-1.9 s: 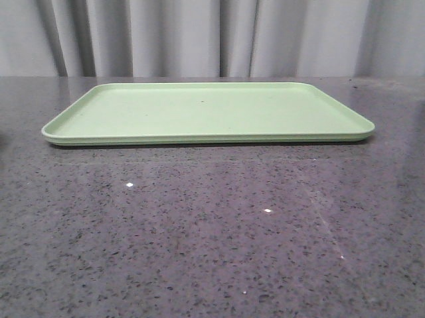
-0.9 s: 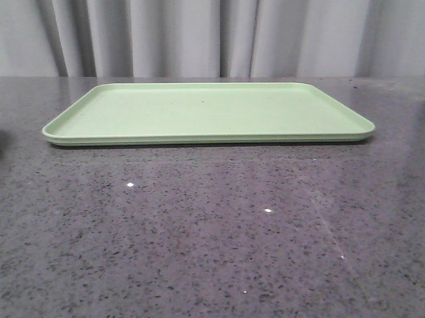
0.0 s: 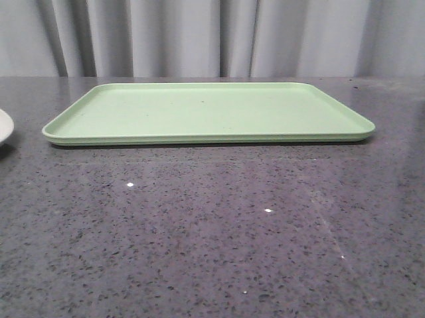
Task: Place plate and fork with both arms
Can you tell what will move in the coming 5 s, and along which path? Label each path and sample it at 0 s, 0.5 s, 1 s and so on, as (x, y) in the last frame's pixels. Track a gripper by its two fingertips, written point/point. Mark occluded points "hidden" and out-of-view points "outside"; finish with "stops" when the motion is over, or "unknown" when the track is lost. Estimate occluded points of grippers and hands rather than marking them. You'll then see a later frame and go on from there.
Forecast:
pale pink plate: (0, 127) (0, 63) (35, 25) (127, 40) (194, 73) (201, 92) (195, 101) (195, 100) (195, 102) stops
yellow fork: hidden hidden (47, 25) (154, 41) (216, 74) (222, 92) (217, 100) (216, 98) (217, 100) (218, 103) (218, 103)
light blue spoon: hidden hidden hidden (126, 37) (191, 71) (198, 90) (192, 99) stops
robot's left gripper: outside outside outside outside (116, 29)/(118, 28) (123, 38)/(124, 37) (114, 62)/(115, 61) (114, 62)/(115, 61) (108, 65)/(120, 57) (101, 58)/(128, 39) outside

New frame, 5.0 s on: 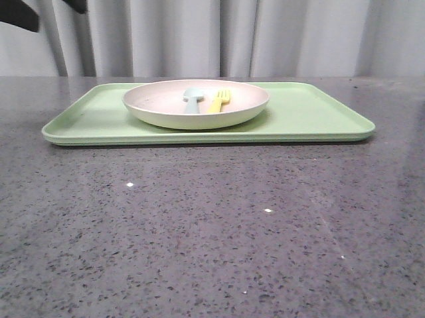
robot's right gripper: outside outside outside outside outside outside (205, 36)/(237, 39) (202, 76)/(233, 77) (200, 95)/(230, 96) (200, 105)/(229, 106) (206, 104)/(221, 105)

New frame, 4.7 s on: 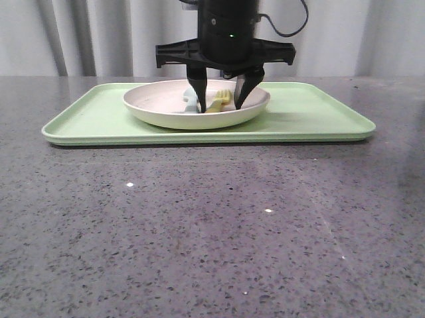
yellow fork: (218, 103) (221, 104) (226, 96) (260, 66) (289, 58) (303, 77) (305, 96) (303, 110) (303, 114) stops
robot's right gripper: (199, 105)/(228, 105) (208, 104)/(219, 105) (210, 101)/(221, 101) (241, 59)/(253, 59) (273, 56)/(285, 55) (289, 69)/(301, 67) (280, 88)/(291, 87) (287, 109)/(298, 108) stops

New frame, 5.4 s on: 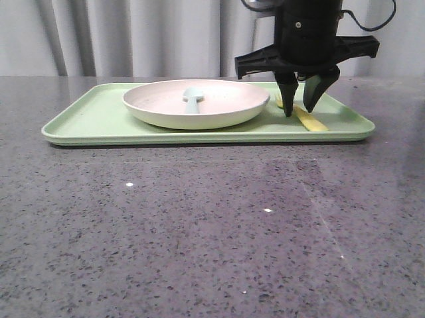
robot's right gripper: (283, 110)/(300, 109) (295, 48)/(324, 46) outside outside outside stops

